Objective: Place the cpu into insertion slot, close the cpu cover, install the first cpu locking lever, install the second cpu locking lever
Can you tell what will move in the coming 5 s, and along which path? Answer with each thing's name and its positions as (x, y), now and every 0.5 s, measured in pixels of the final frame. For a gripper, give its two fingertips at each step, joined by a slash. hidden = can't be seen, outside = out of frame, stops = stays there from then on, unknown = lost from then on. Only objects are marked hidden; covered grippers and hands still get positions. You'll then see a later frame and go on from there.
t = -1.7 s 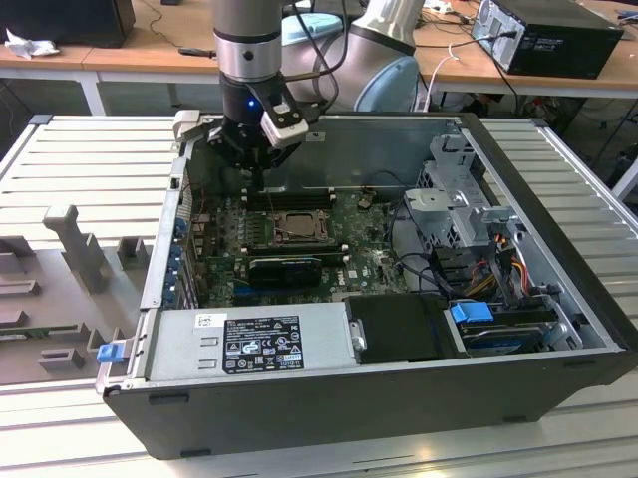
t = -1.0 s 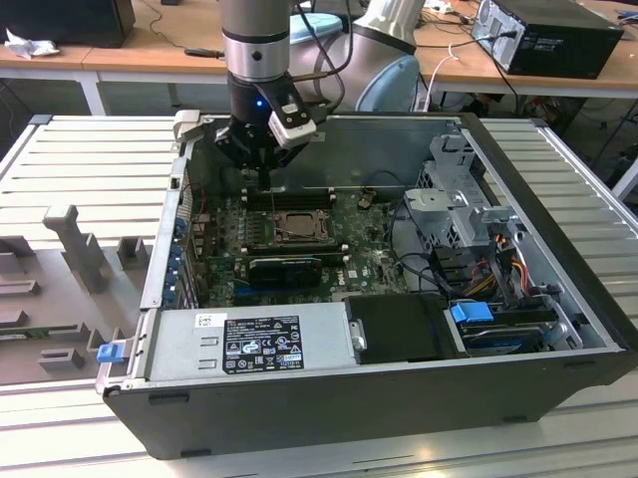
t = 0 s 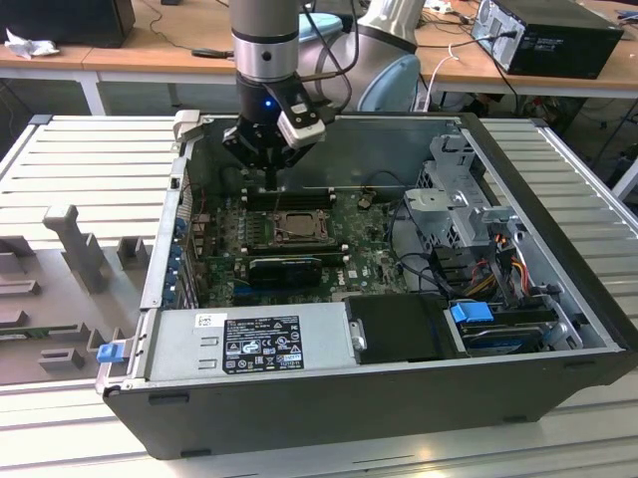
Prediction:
first metal CPU locking lever: (278, 200) (290, 202) (295, 203) stops
gripper: (271, 190)/(271, 190) (274, 190)/(274, 190) (278, 190)/(278, 190) (281, 190)/(281, 190) (284, 190)/(284, 190) (287, 190)/(286, 190) (289, 190)/(288, 190) (295, 190)/(294, 190) (298, 190)/(297, 190) (299, 195)/(299, 195) (301, 198)/(301, 198)

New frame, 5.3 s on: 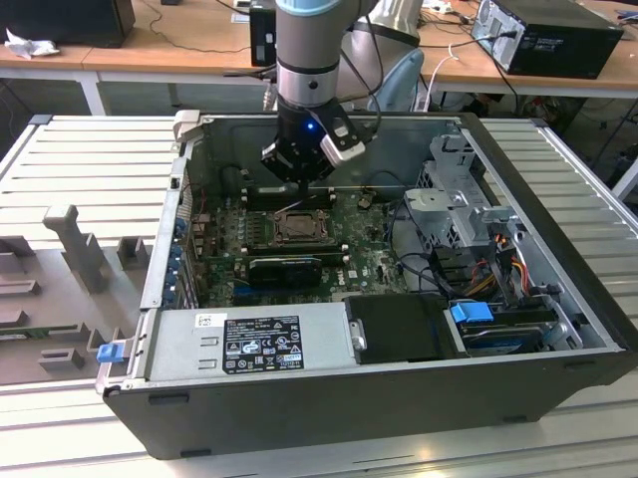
gripper: (302, 200)/(302, 200) (305, 201)/(304, 201) (307, 202)/(307, 202) (309, 204)/(308, 204) (309, 207)/(309, 207) (309, 208)/(309, 208) (309, 210)/(309, 210) (309, 211)/(309, 211) (310, 204)/(309, 204) stops

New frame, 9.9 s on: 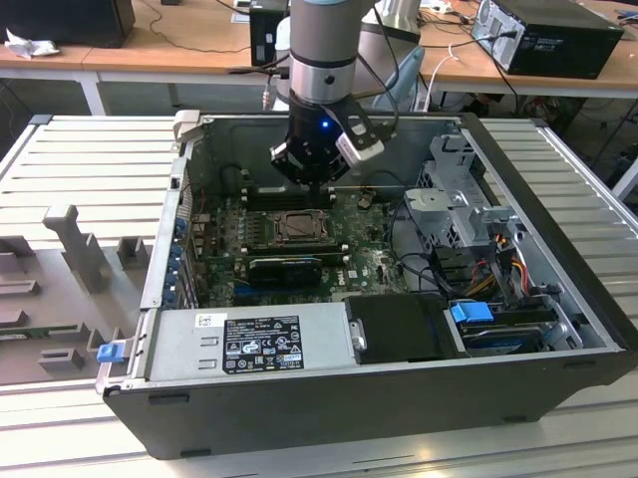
gripper: (313, 202)/(313, 202) (313, 205)/(313, 205) (314, 204)/(313, 204) (314, 197)/(314, 197) (315, 200)/(315, 200) (316, 208)/(316, 208) (314, 210)/(314, 210) (315, 220)/(315, 220) (315, 224)/(315, 225) (315, 229)/(314, 229) (313, 224)/(313, 224)

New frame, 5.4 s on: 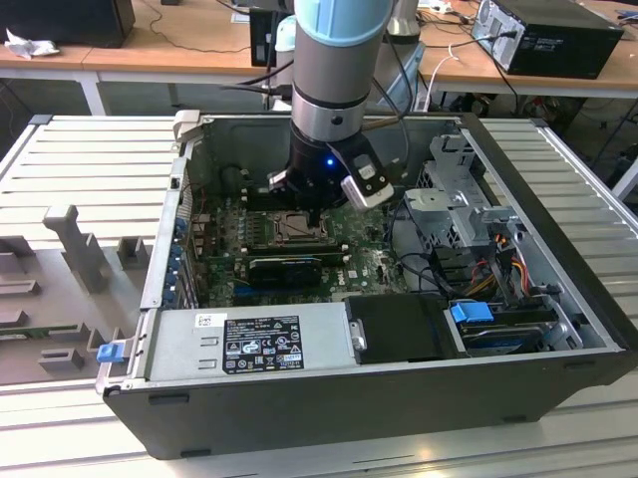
gripper: (313, 225)/(313, 225) (313, 228)/(312, 228) (311, 227)/(311, 227) (308, 232)/(307, 232) (295, 236)/(294, 236) (292, 238)/(292, 238) (288, 239)/(288, 239) (284, 241)/(284, 241) (279, 243)/(278, 243) stops

